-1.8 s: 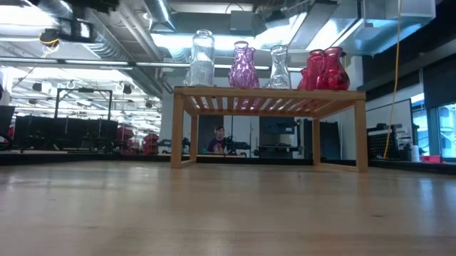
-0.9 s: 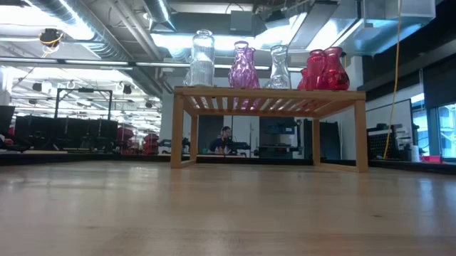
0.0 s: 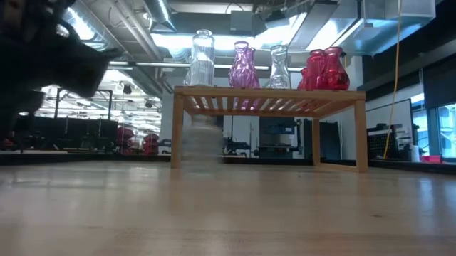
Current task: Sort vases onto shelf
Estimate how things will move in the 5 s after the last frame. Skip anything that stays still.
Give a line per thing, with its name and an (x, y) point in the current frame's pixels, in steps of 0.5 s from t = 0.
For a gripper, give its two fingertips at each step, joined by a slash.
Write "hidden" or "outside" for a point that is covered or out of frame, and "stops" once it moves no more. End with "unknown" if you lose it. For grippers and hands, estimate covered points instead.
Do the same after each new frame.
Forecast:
clear textured glass bottle vase: (202, 146) (289, 152) (309, 153) stops
robot's left gripper: outside (17, 113)/(17, 113) (18, 116)/(18, 116) (72, 64)/(72, 64) outside outside outside outside (68, 5)/(68, 5) (73, 1)/(73, 1) (92, 22)/(92, 22)
robot's right gripper: outside outside outside outside outside/(252, 12) (198, 58)/(246, 85) (236, 65)/(277, 74) outside outside outside outside

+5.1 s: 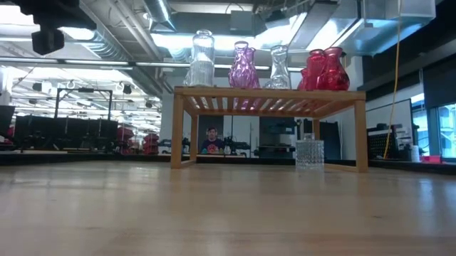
wooden slatted shelf: (269, 119) (269, 119) (269, 119) (269, 119) (269, 119) (269, 119) (269, 119) (266, 119) (260, 119) (251, 119) (247, 119)
robot's left gripper: (96, 28)/(96, 28) (108, 30)/(108, 30) (111, 23)/(111, 23) (110, 21)/(110, 21) (116, 29)/(116, 29) (120, 36)/(120, 36) (126, 44)/(126, 44) (128, 49)/(128, 49) stops
robot's right gripper: outside (366, 8)/(377, 7) outside outside outside (376, 45)/(377, 56) (372, 85)/(383, 87) (340, 101)/(350, 104) (329, 105)/(339, 108) (322, 106)/(331, 110) (318, 105)/(327, 110)

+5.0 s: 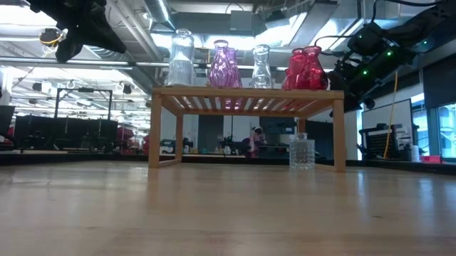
clear textured glass bottle vase: (302, 153) (286, 152) (269, 152) (259, 151) (259, 151) (258, 151) (256, 151) stops
wooden slatted shelf: (247, 119) (227, 119) (207, 118) (194, 118) (193, 118) (193, 118) (191, 118) (188, 118) stops
robot's left gripper: (126, 51)/(126, 51) (126, 51)/(126, 51) (126, 51)/(126, 51) (125, 51)/(125, 51) (125, 50)/(125, 50) (124, 50)/(124, 50) (124, 46)/(124, 46) (127, 42)/(127, 42) stops
robot's right gripper: (318, 105)/(327, 110) (307, 102)/(315, 108) (287, 102)/(295, 108) (278, 104)/(285, 108) (283, 127)/(286, 130) (277, 131)/(278, 134) (271, 129)/(271, 131) (255, 130)/(255, 132) (250, 133)/(251, 135) (251, 134)/(252, 137) (254, 138)/(254, 140)

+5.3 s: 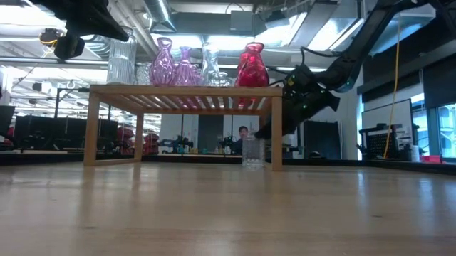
clear textured glass bottle vase: (254, 151) (251, 150) (249, 150) (245, 150) (241, 151) (237, 151) (235, 151) (233, 151) (229, 151) stops
wooden slatted shelf: (186, 117) (185, 117) (185, 117) (181, 117) (176, 117) (171, 117) (166, 117) (162, 116) (155, 115) stops
robot's right gripper: (255, 131)/(255, 133) (257, 131)/(257, 133) (259, 130)/(256, 136) (254, 135)/(251, 136) (246, 133)/(246, 136) (240, 133)/(244, 135) (235, 133)/(241, 134) (236, 135)/(243, 135) (229, 143)/(236, 142) (231, 144)/(234, 143) (232, 136)/(234, 136)

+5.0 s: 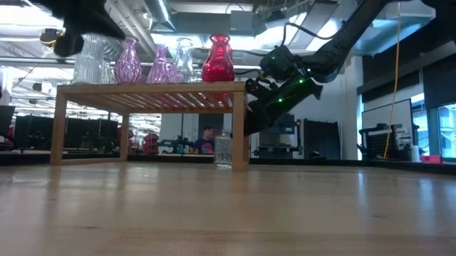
clear textured glass bottle vase: (227, 151) (209, 150) (201, 150) stops
wooden slatted shelf: (153, 115) (153, 115) (153, 115) (153, 115) (153, 115) (153, 115) (158, 116) (165, 117) stops
robot's left gripper: (125, 37)/(125, 37) outside (112, 46)/(112, 46) (136, 162)/(136, 162) (155, 170)/(155, 170) (176, 168)/(176, 168) (173, 165)/(173, 165) (169, 164)/(169, 164) (177, 167)/(177, 167) (182, 171)/(182, 171) (205, 132)/(205, 132)
robot's right gripper: (232, 136)/(234, 136) (244, 145)/(245, 144) (241, 141)/(243, 141) (238, 135)/(239, 136) (239, 105)/(240, 107) (245, 102)/(246, 105) (248, 106)/(249, 109) (251, 111)/(252, 113) (258, 115)/(259, 117) (274, 105)/(275, 106) (284, 78)/(285, 80)

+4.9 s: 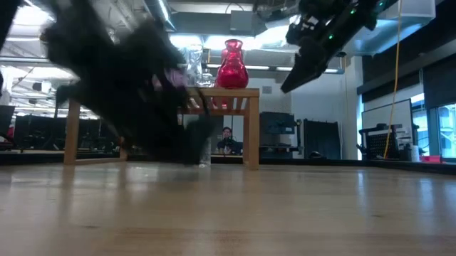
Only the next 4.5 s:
robot's left gripper: (197, 162)/(197, 162) outside outside outside outside (127, 20)/(127, 20) (104, 47)/(104, 47) (105, 70)/(105, 70) (104, 77)/(104, 77) (105, 76)/(105, 76)
robot's right gripper: (282, 84)/(283, 85) (277, 49)/(279, 52) (271, 39)/(273, 42) (268, 28)/(271, 32) (265, 20)/(267, 26) stops

